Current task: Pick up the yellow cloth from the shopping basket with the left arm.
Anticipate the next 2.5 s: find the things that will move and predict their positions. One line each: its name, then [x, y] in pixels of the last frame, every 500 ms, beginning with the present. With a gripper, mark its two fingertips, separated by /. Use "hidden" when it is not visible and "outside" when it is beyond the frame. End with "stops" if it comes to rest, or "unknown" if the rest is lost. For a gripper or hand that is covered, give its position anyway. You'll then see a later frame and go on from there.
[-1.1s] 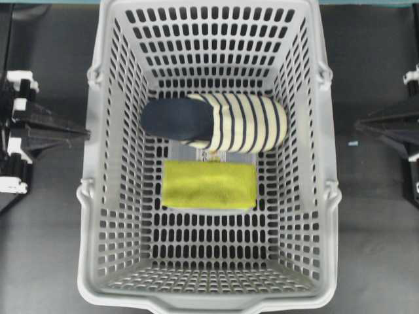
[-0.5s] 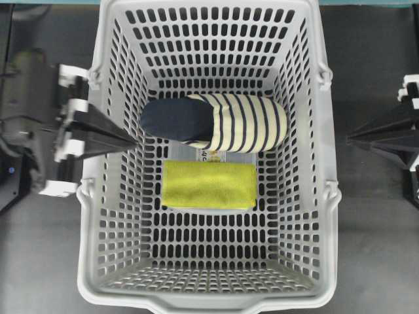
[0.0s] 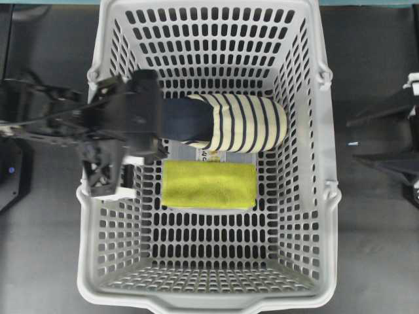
yellow cloth: [209, 185] [209, 185] [209, 185] [205, 184] [209, 162] [212, 156]
robot's left gripper: [180, 148]/[180, 158] [209, 143]/[207, 191] [219, 162]/[216, 204] [203, 174]/[203, 184] [224, 148]/[223, 161] [218, 145]/[217, 159]
robot's right gripper: [365, 161]/[360, 113] [368, 163]/[361, 107] [374, 168]/[365, 112] [376, 168]/[367, 111] [377, 169]/[368, 113] [378, 170]/[368, 117]

